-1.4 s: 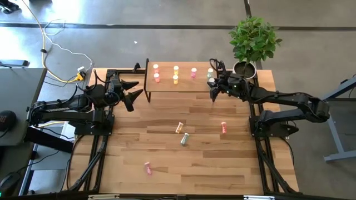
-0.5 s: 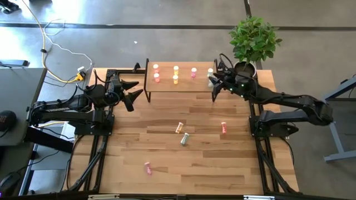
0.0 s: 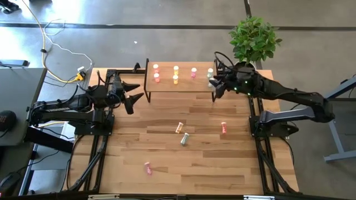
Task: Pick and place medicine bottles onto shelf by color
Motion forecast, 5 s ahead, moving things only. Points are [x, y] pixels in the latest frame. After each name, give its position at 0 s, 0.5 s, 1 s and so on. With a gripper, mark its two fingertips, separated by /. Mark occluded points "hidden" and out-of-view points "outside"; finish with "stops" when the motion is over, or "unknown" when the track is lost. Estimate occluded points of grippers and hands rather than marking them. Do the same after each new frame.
pink medicine bottle: hidden hidden hidden hidden hidden hidden [130, 99] [130, 99] [130, 99] [129, 101] [144, 103]
robot's left gripper: [140, 86]/[144, 93] [132, 93]/[136, 100] [125, 93]/[130, 99] [125, 92]/[132, 96] [123, 95]/[131, 97] [123, 96]/[131, 98] [125, 97]/[133, 98] [126, 97]/[133, 99] [127, 98]/[132, 99] [127, 100]/[131, 102] [132, 111]/[135, 112]
robot's right gripper: [209, 81]/[213, 77] [209, 90]/[213, 86] stops

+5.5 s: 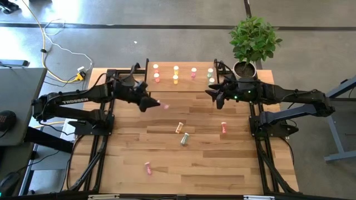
pink medicine bottle: [163, 104] [165, 99] [164, 106] [166, 111] [167, 111] [169, 109] [169, 109] [169, 108] [170, 107] [177, 94] [204, 77]
robot's left gripper: [159, 103]/[160, 105] [162, 96]/[162, 99] [162, 104]/[162, 108] [165, 108]/[164, 112] [165, 107]/[164, 112] [167, 106]/[167, 111] [168, 106]/[167, 110] [168, 105]/[167, 110] [167, 100]/[167, 109] [162, 94]/[162, 104] [159, 87]/[160, 96]
robot's right gripper: [205, 91]/[208, 86] [204, 79]/[207, 74] [192, 93]/[194, 88] [177, 106]/[178, 100] [169, 113]/[168, 107] [169, 114]/[169, 108] [169, 112]/[169, 109] [169, 112]/[169, 109] [170, 110]/[170, 108] [175, 97]/[176, 95] [201, 78]/[204, 76]

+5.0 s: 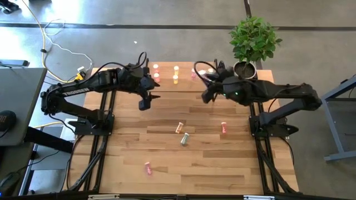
pink medicine bottle: [204, 77] [206, 86] [202, 92] [195, 90] [194, 86] [194, 83] stops
robot's right gripper: [201, 78]/[204, 76] [205, 88]/[207, 87] [201, 94]/[203, 92] [191, 91]/[193, 89] [192, 84]/[194, 83] [191, 82]/[194, 81] [191, 83]/[195, 81] [191, 81]/[196, 79] [191, 79]/[196, 77] [193, 78]/[197, 75] [201, 87]/[206, 84]

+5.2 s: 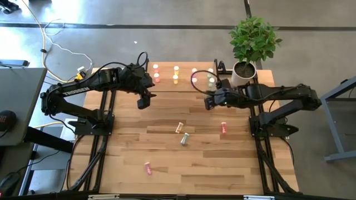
red medicine bottle: [224, 128] [224, 128] [224, 128] [224, 128] [224, 128] [224, 128] [224, 128] [216, 127] [206, 127] [192, 117] [186, 102]
robot's left gripper: [154, 86]/[156, 95] [154, 85]/[156, 95] [154, 86]/[156, 95] [153, 86]/[157, 94] [153, 86]/[157, 94] [153, 86]/[157, 94] [153, 86]/[157, 94] [154, 87]/[157, 95] [155, 91]/[157, 98] [160, 92]/[162, 99] [169, 95]/[171, 102]
robot's right gripper: [207, 97]/[212, 95] [217, 120]/[222, 118] [228, 122]/[232, 120] [226, 119]/[230, 117] [225, 126]/[231, 125] [223, 129]/[229, 129] [222, 131]/[228, 131] [221, 132]/[223, 131] [207, 131]/[208, 130] [193, 120]/[194, 119] [189, 107]/[189, 105]

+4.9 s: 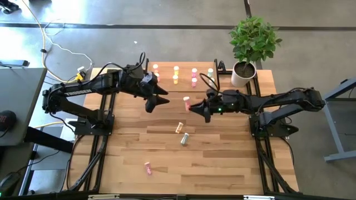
red medicine bottle: [187, 104] [181, 96] [177, 101] [173, 106] [171, 109] [171, 109] [172, 108] hidden hidden [170, 109] [171, 109]
robot's left gripper: [168, 94]/[169, 102] [177, 94]/[177, 101] [179, 93]/[179, 100] [175, 100]/[175, 104] [168, 102]/[169, 106] [161, 101]/[165, 106] [164, 106]/[169, 110] [168, 111]/[174, 113] [168, 108]/[174, 110] stops
robot's right gripper: [189, 109]/[190, 108] [184, 102]/[184, 100] [179, 101]/[179, 99] [179, 101]/[180, 100] [179, 100]/[180, 97] [185, 87]/[187, 84] [206, 68]/[209, 65] [218, 62]/[222, 58] stops

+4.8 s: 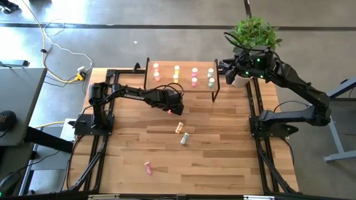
red medicine bottle: [171, 109] hidden hidden hidden [182, 118] [182, 118] [183, 119] [183, 119] [183, 119] hidden hidden
robot's left gripper: [167, 106]/[173, 108] [167, 109]/[173, 111] [166, 108]/[172, 110] [166, 109]/[172, 111] [166, 111]/[172, 112] [168, 113]/[171, 114] [167, 117]/[168, 118] [168, 117]/[169, 118] [167, 121]/[171, 124] [173, 125]/[178, 128] [175, 125]/[180, 129]

